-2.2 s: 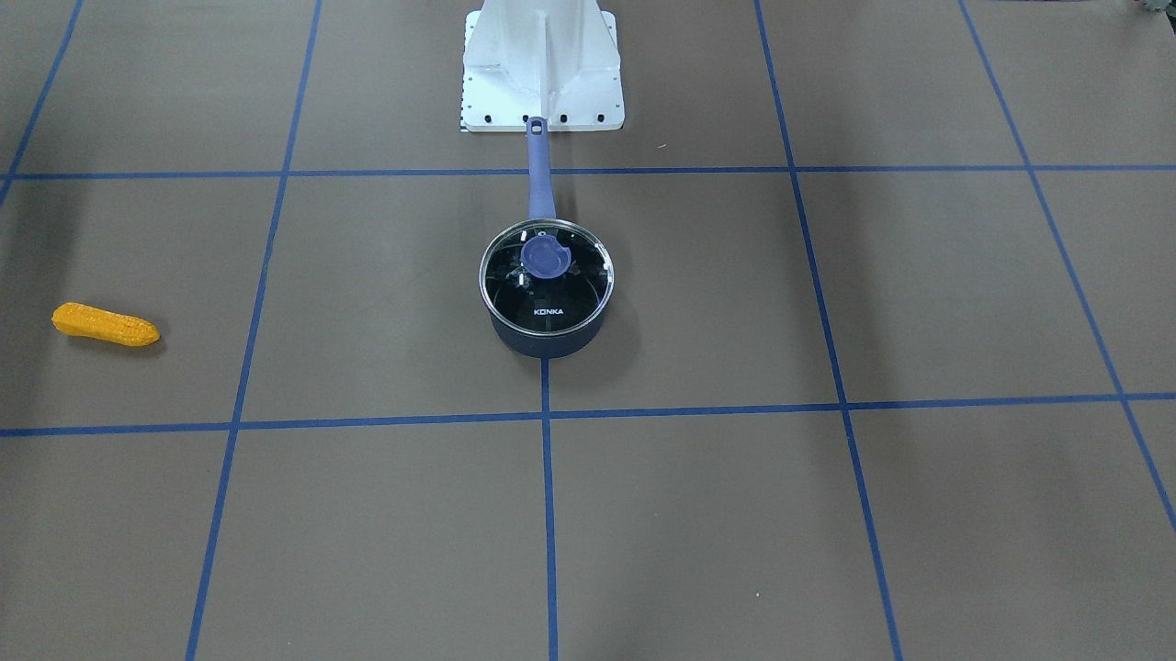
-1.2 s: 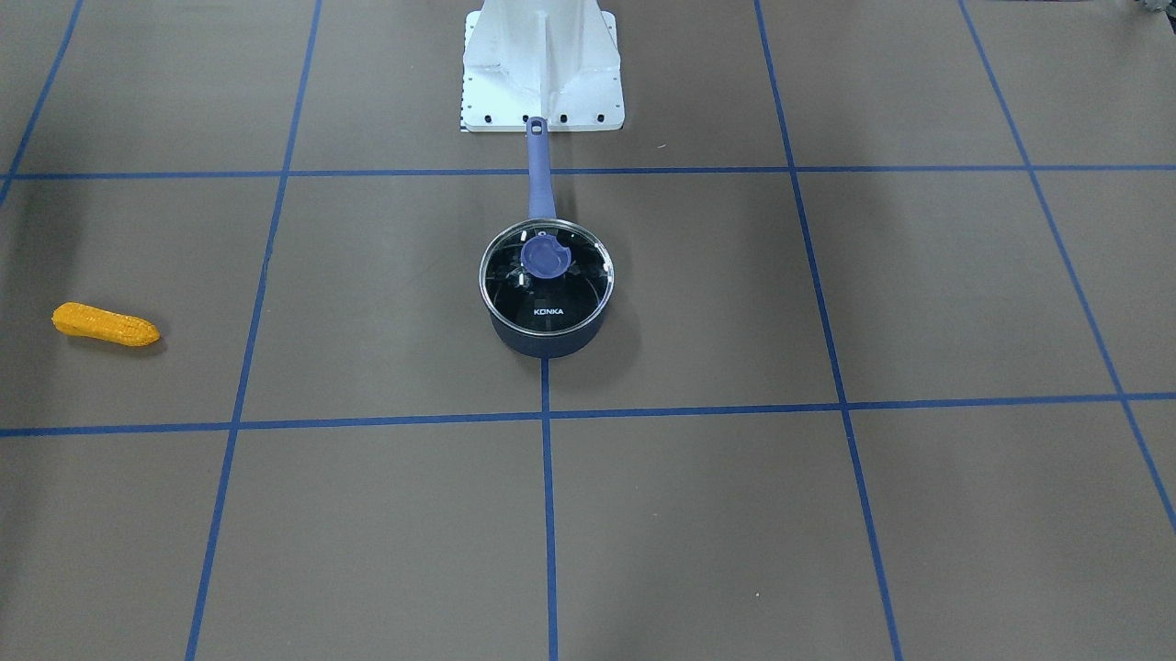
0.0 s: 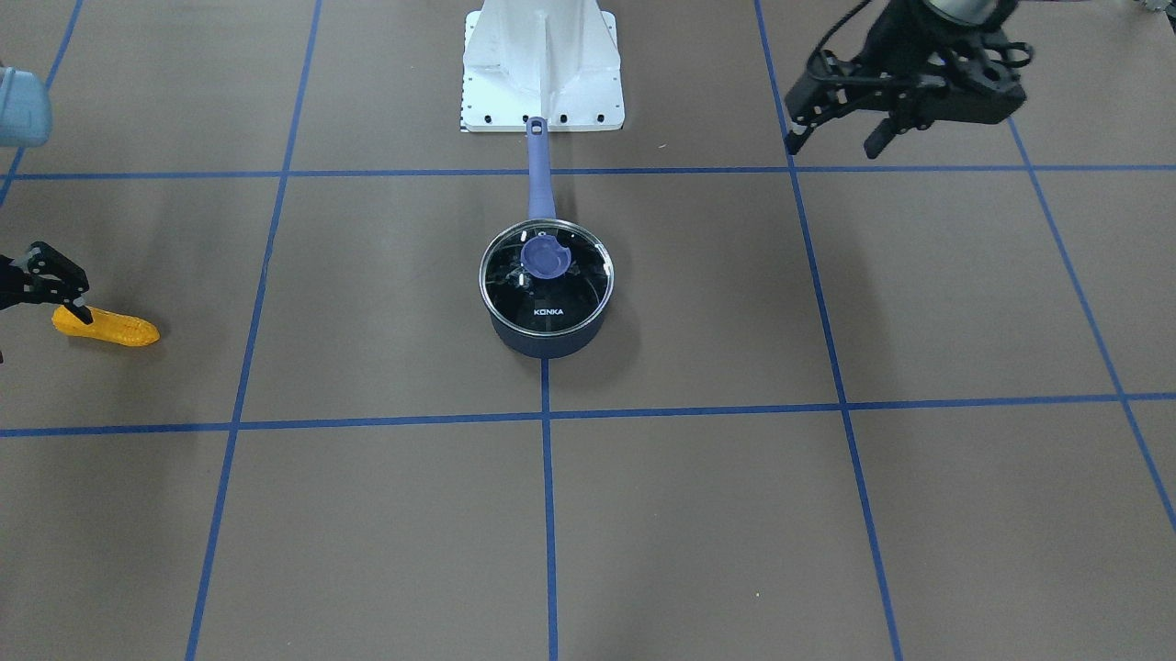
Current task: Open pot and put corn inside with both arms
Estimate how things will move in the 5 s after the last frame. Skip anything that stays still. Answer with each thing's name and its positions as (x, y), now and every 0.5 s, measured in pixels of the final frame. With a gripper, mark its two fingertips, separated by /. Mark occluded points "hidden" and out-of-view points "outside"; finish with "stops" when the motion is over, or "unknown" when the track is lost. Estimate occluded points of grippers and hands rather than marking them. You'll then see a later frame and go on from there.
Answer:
robot's left gripper: (861, 154)/(788, 150) (744, 142)/(669, 147) (659, 176)/(586, 188) (615, 211)/(543, 226) (607, 223)/(535, 239) (597, 232)/(526, 248) (592, 240)/(520, 256) (594, 243)/(522, 260) (594, 244)/(523, 261) (594, 249)/(524, 267) (594, 261)/(525, 279)
robot's right gripper: (90, 322)/(8, 359) (149, 323)/(78, 360) (148, 332)/(81, 369) (143, 322)/(77, 360) (144, 306)/(79, 343) (154, 305)/(93, 341) (151, 311)/(101, 340) (150, 312)/(108, 338) (137, 316)/(109, 333) (134, 320)/(108, 336) (120, 327)/(93, 342)

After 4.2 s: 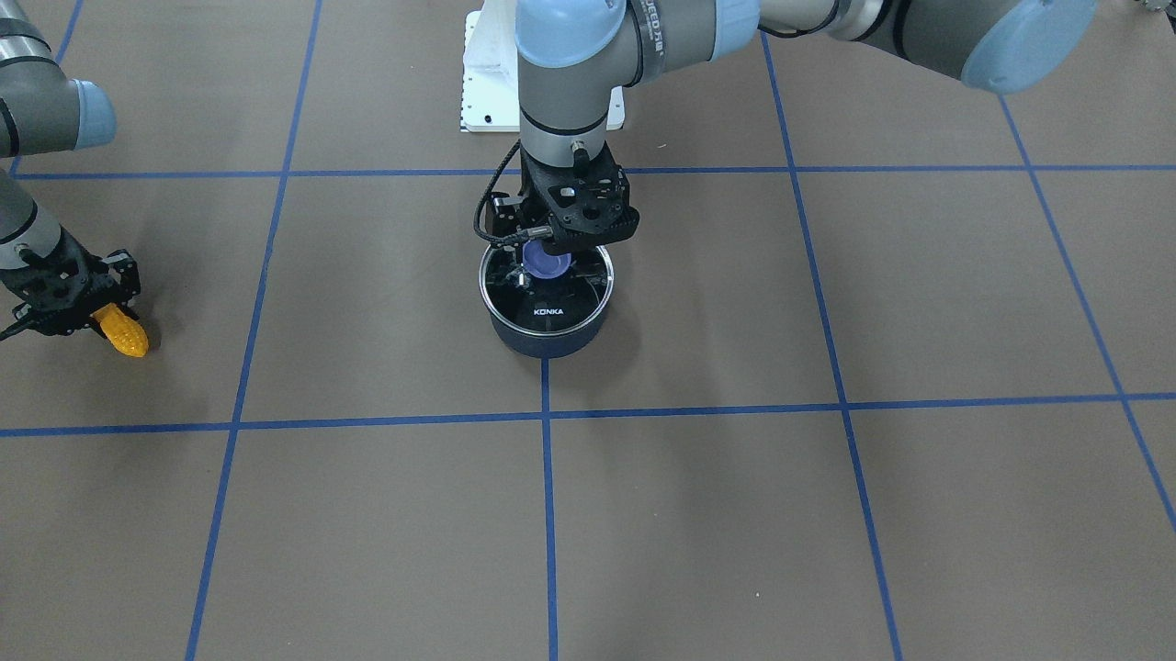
yellow corn cob: (112, 323) (103, 326) (95, 329) (86, 332) (73, 332) (83, 334) (131, 337) (179, 340) (271, 315) (381, 278) (457, 254)
glass lid with blue knob: (546, 275) (546, 275) (546, 275) (546, 275) (546, 275) (570, 276) (631, 279) (691, 282) (776, 288) (870, 296) (921, 310)
robot's left gripper: (594, 245)/(523, 262) (594, 255)/(524, 272) (589, 259)/(520, 275) (580, 249)/(514, 263) (579, 253)/(516, 266) (568, 259)/(522, 267) (592, 255)/(543, 261) (708, 259)/(658, 259) (824, 264)/(774, 259) (905, 282)/(858, 273) (955, 296)/(910, 286)
robot's right gripper: (135, 319)/(110, 334) (130, 324)/(104, 339) (117, 325)/(88, 341) (106, 328)/(77, 343) (95, 328)/(65, 344) (96, 330)/(66, 345) (119, 342)/(88, 358) (190, 340)/(157, 355) (304, 309)/(272, 319) (403, 275)/(372, 282) (477, 250)/(448, 255)

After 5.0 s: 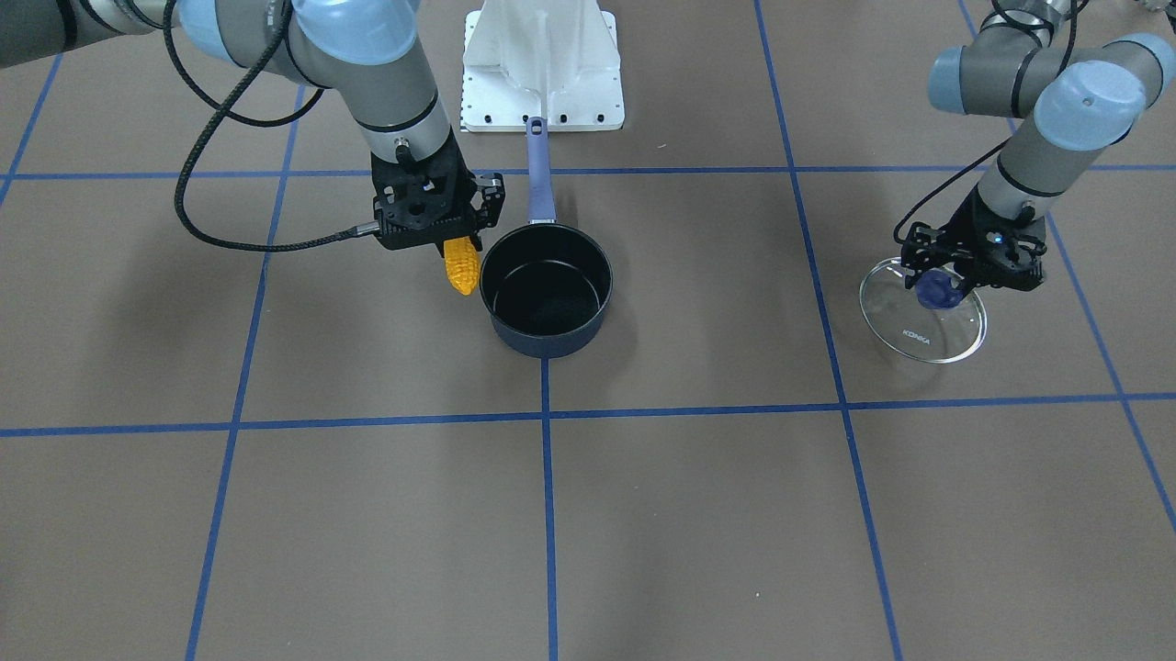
yellow corn cob: (459, 253) (484, 256) (509, 258) (533, 261) (548, 277) (552, 287) stops
robot's left gripper: (956, 296)/(911, 286) (967, 297)/(924, 286) (969, 300)/(921, 289) (989, 294)/(933, 280) (1017, 283)/(957, 266) (1025, 281)/(964, 264) (1083, 274)/(1019, 254) (1167, 265)/(1096, 241) outside outside outside
robot's right gripper: (478, 249)/(449, 255) (509, 244)/(481, 250) (531, 251)/(504, 257) (552, 256)/(524, 261) (567, 274)/(540, 279) (579, 273)/(528, 284) (499, 315)/(427, 336) (251, 359)/(168, 386) outside outside outside

